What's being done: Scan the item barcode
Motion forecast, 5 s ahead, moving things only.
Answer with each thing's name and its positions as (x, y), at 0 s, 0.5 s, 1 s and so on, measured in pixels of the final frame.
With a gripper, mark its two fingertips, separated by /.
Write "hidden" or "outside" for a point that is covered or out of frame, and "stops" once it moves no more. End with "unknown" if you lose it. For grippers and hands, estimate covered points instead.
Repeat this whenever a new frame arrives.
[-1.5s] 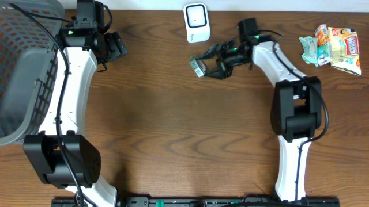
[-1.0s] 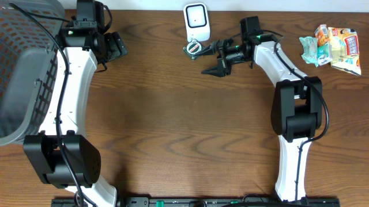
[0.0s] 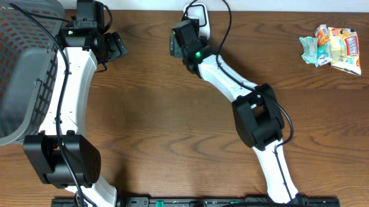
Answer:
small dark green box with round white label: hidden hidden hidden (194, 49) (202, 64) (214, 70) (216, 71) (216, 71) (216, 73) (215, 81) (214, 84)
right gripper: (174, 52)/(173, 41) (180, 55)/(178, 44) (187, 58)/(183, 47) (193, 62)/(188, 51) (198, 71)/(192, 60) (203, 69)/(197, 57) (205, 68)/(199, 54) (229, 79)/(204, 65) (226, 80)/(206, 76) (222, 80)/(208, 76) (226, 82)/(208, 70)

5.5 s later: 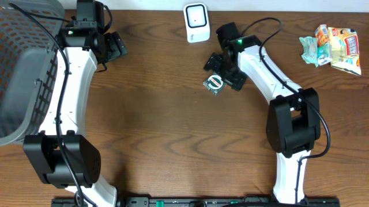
small dark green box with round white label: (214, 84) (215, 84) (213, 84) (209, 76) (204, 62) hidden hidden hidden hidden hidden hidden
right gripper: (238, 87)/(207, 67) (229, 92)/(205, 72) (222, 90)/(207, 75) (214, 83)/(205, 68) (210, 68)/(200, 54) (195, 38)/(191, 25) (189, 25)/(189, 11) (227, 27)/(228, 13) (288, 31)/(292, 17) (293, 38)/(299, 22) (283, 46)/(290, 24)

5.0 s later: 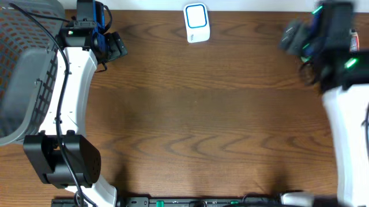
left gripper: (118, 39)/(123, 49) (118, 39)/(123, 49) (118, 39)/(123, 49) (118, 39)/(123, 49) (118, 39)/(123, 49) (118, 39)/(123, 49) (118, 39)/(123, 49) (118, 39)/(123, 49) (118, 39)/(123, 49) (118, 39)/(123, 49) (124, 48)/(128, 59)
right gripper: (283, 46)/(290, 24) (234, 106)/(234, 90) (234, 117)/(232, 101) (245, 119)/(240, 97) (253, 114)/(287, 109) (257, 117)/(292, 112) (261, 119)/(296, 114) (264, 119)/(299, 115) stops

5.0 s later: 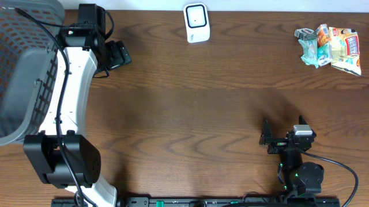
left gripper: (123, 47)/(127, 58) (140, 62)/(141, 75) (126, 112)/(139, 109) (105, 119)/(140, 122) (103, 117)/(135, 119) (99, 115)/(132, 117) stops

